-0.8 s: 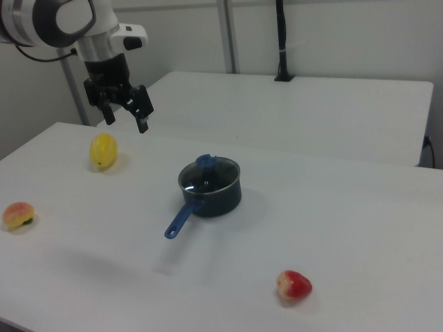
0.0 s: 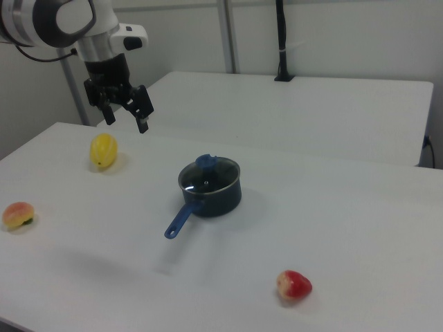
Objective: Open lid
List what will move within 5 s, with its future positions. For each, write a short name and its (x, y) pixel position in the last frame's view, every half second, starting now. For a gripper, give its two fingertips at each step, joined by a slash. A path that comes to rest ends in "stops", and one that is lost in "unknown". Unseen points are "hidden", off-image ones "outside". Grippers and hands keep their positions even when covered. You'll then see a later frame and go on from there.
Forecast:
glass lid with blue knob: (209, 174) (209, 174) (209, 174) (209, 174) (209, 174) (209, 174) (209, 174) (209, 173) (208, 170) (205, 163) (202, 155)
gripper: (144, 131)/(114, 124) (155, 130)/(126, 123) (177, 129)/(148, 122) (198, 138)/(170, 131) (212, 149)/(185, 143) (218, 159)/(193, 152) (219, 168)/(195, 162) (217, 171)/(201, 167) (214, 171)/(202, 168) (212, 159)/(201, 157) (207, 157)/(196, 154)

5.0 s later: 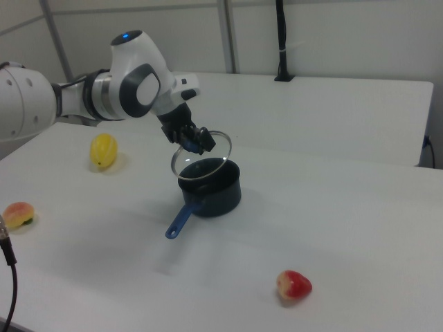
glass lid with blue knob: (201, 155) (166, 166) (131, 178) (116, 211) (113, 234) (123, 248) (128, 257) (131, 258) stops
gripper: (207, 157)/(195, 154) (173, 160)/(162, 158) (138, 178)/(125, 176) (119, 212)/(105, 211) (117, 246)/(103, 245) (130, 259)/(116, 257) (136, 256)/(122, 254) (140, 255)/(119, 253) (144, 247)/(114, 243) (132, 194)/(104, 190) (135, 147)/(107, 143)

